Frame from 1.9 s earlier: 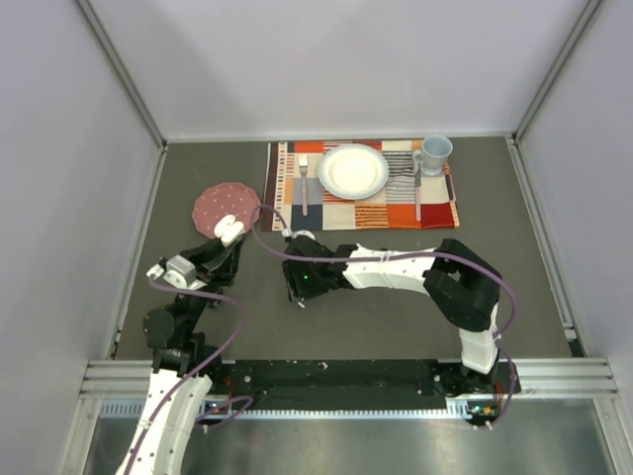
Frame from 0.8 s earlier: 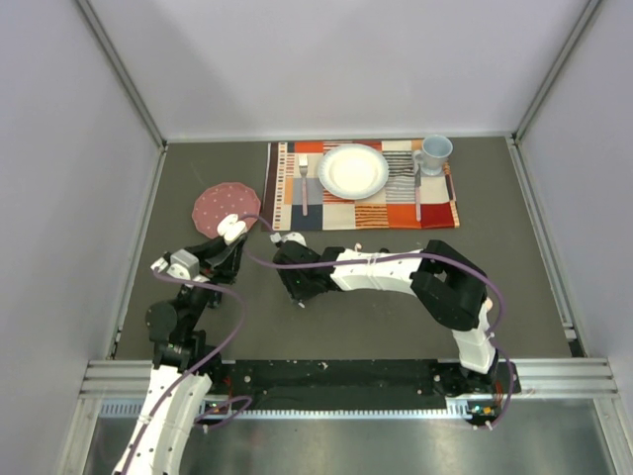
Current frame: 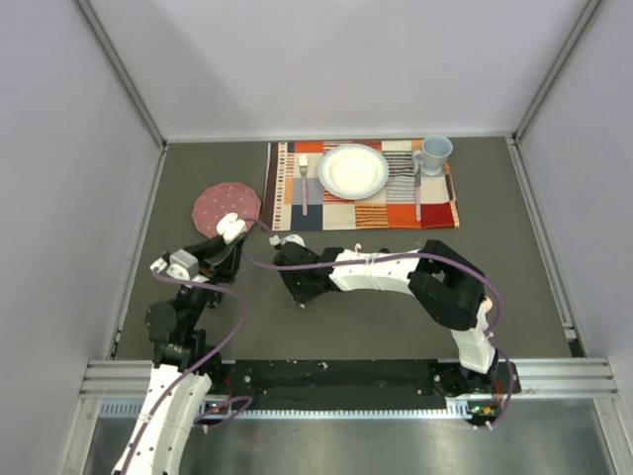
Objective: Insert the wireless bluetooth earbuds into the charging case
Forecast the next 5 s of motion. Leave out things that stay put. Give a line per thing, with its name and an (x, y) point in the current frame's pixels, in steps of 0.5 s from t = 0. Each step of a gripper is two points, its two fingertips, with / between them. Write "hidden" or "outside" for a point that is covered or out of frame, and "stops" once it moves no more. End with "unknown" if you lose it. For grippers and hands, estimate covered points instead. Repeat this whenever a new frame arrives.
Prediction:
white charging case: (230, 228) (231, 227) (232, 227) (234, 226) (247, 224) (262, 225) (274, 228) stops
white earbud: (300, 303) (301, 304) (310, 298) hidden hidden (312, 207) (289, 219) hidden hidden hidden hidden
robot's left gripper: (237, 226)/(244, 230) (237, 226)/(245, 230) (238, 226)/(245, 230) (239, 225)/(246, 229) (253, 225)/(260, 230) (271, 228)/(276, 234) (284, 229)/(289, 236) stops
robot's right gripper: (295, 299)/(304, 295) (297, 298)/(302, 296) (299, 297)/(302, 295) (318, 273)/(322, 272) (329, 206)/(333, 206) (316, 192)/(320, 190) (292, 207)/(296, 205) (278, 217)/(281, 214) (270, 226)/(274, 223) stops

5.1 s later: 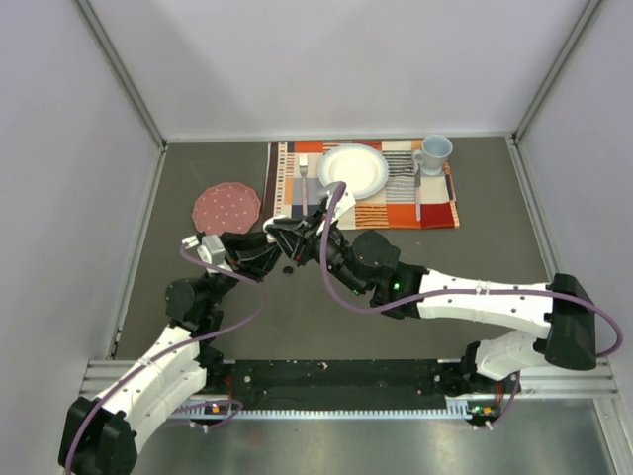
white charging case: (276, 230) (275, 230) (275, 228) (276, 227) (278, 229) (282, 233) (295, 239) (302, 244) (303, 241) (309, 238) (326, 244)
white earbud: hidden hidden hidden hidden hidden (279, 238) (291, 244) (297, 248) hidden hidden hidden
robot's left gripper: (285, 229)/(290, 236) (285, 229)/(290, 236) (284, 228)/(289, 235) (284, 228)/(289, 234) (282, 228)/(287, 234) (285, 231)/(290, 238) (303, 241)/(306, 249) (308, 245)/(310, 254) (307, 240)/(309, 248) (312, 231)/(316, 236) (330, 251)/(333, 251)
robot's right gripper: (269, 224)/(273, 221) (271, 221)/(274, 219) (271, 224)/(275, 221) (266, 230)/(277, 222) (264, 228)/(279, 216) (270, 211)/(299, 193) (295, 197)/(325, 188) (291, 220)/(319, 210) (295, 226)/(321, 216) (324, 215)/(357, 210) (359, 202)/(393, 204)

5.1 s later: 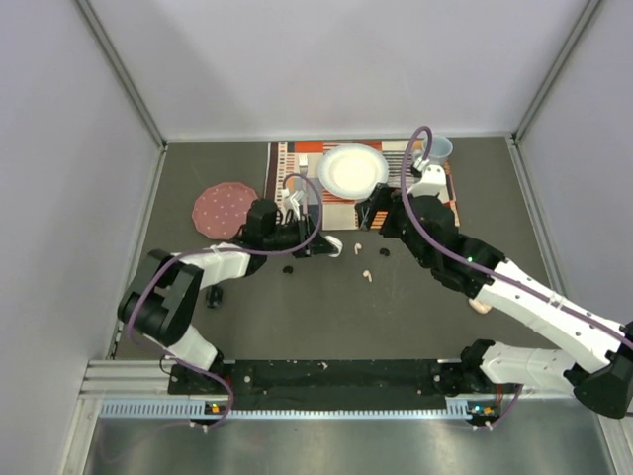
white charging case: (331, 246) (335, 253) (334, 256) (332, 259) stops
robot's left gripper: (334, 251)/(337, 250) (337, 262)/(342, 261) (337, 263)/(341, 261) (333, 264)/(338, 262) (328, 263)/(337, 261) (310, 255)/(324, 254) (299, 221)/(314, 223) (292, 207)/(307, 209) (291, 214)/(306, 218) (280, 210)/(296, 216) (278, 211)/(295, 216)
robot's right gripper: (359, 204)/(393, 206) (367, 205)/(401, 208) (373, 207)/(406, 212) (383, 202)/(418, 207) (401, 201)/(435, 209) (417, 202)/(450, 214) (430, 214)/(461, 234) (467, 210)/(498, 236) (476, 255)/(500, 286) (479, 272)/(491, 307) (485, 273)/(493, 308)

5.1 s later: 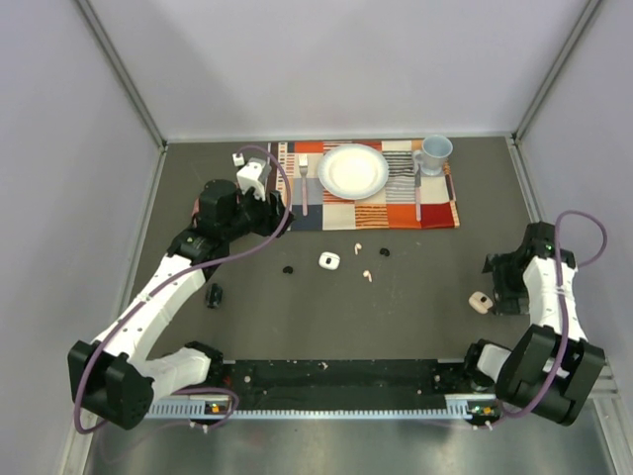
beige charging case: (481, 302) (480, 301) (480, 300) (467, 275) (453, 256) (450, 253) (453, 254) (455, 254) (454, 255) (453, 255) (444, 250)
robot's left gripper: (278, 211)/(295, 216) (278, 212)/(294, 217) (279, 214)/(296, 218) (281, 215)/(297, 219) (281, 216)/(297, 220) (285, 219)/(300, 223) (286, 220)/(301, 224) stops
robot's right gripper: (486, 274)/(491, 309) (486, 283)/(485, 313) (487, 293)/(489, 313) (471, 266)/(482, 279) (441, 244)/(463, 246) (441, 234)/(465, 251) (446, 252)/(465, 271) (443, 248)/(468, 259) (443, 251)/(464, 257) (445, 252)/(464, 257) (439, 246)/(453, 249)

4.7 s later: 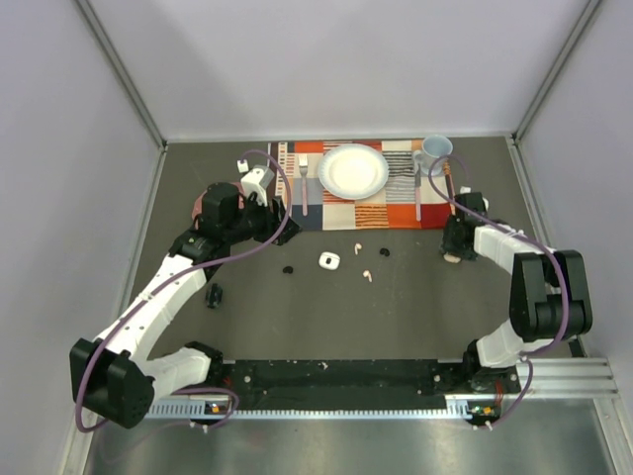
beige charging case: (452, 255) (425, 238) (386, 213) (366, 219) (360, 218) (359, 216) (358, 216) (359, 215) (360, 215) (351, 215) (324, 216)
robot's left gripper: (287, 224)/(301, 228) (290, 220)/(304, 224) (298, 209)/(312, 215) (323, 209)/(331, 217) (342, 216)/(348, 223) (351, 217)/(357, 224) (357, 218)/(360, 223) (359, 218)/(364, 223) (360, 221)/(364, 225) (346, 220)/(351, 225) (319, 216)/(325, 223)
robot's right gripper: (446, 252)/(460, 256) (421, 217)/(434, 217) (381, 223)/(389, 206) (359, 232)/(364, 214) (355, 227)/(361, 209) (354, 225)/(360, 207) (353, 226)/(359, 208) (353, 226)/(360, 208) (354, 227)/(360, 209) (349, 235)/(370, 197) (340, 211)/(366, 187)

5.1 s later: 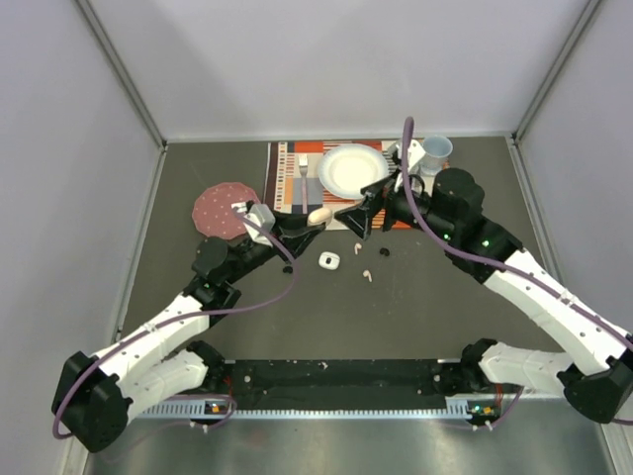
beige charging case: (319, 216) (320, 220) (320, 222) (318, 222) (314, 224) (310, 225) (300, 224) (293, 226) (295, 230) stops
robot's left gripper: (319, 217)/(324, 225) (322, 220)/(326, 230) (322, 222)/(326, 233) (321, 221)/(325, 232) (327, 236)/(330, 246) (315, 231)/(320, 241) (298, 225)/(303, 234) (295, 229)/(298, 239) (297, 232)/(300, 242) stops
robot's right gripper: (336, 213)/(361, 190) (325, 226)/(345, 206) (324, 227)/(344, 208) (323, 226)/(342, 208) (326, 204)/(345, 189) (353, 178)/(379, 178) (365, 230)/(388, 230) (361, 254)/(377, 251) (364, 266)/(377, 263) (363, 275)/(373, 271) (362, 274)/(372, 270)

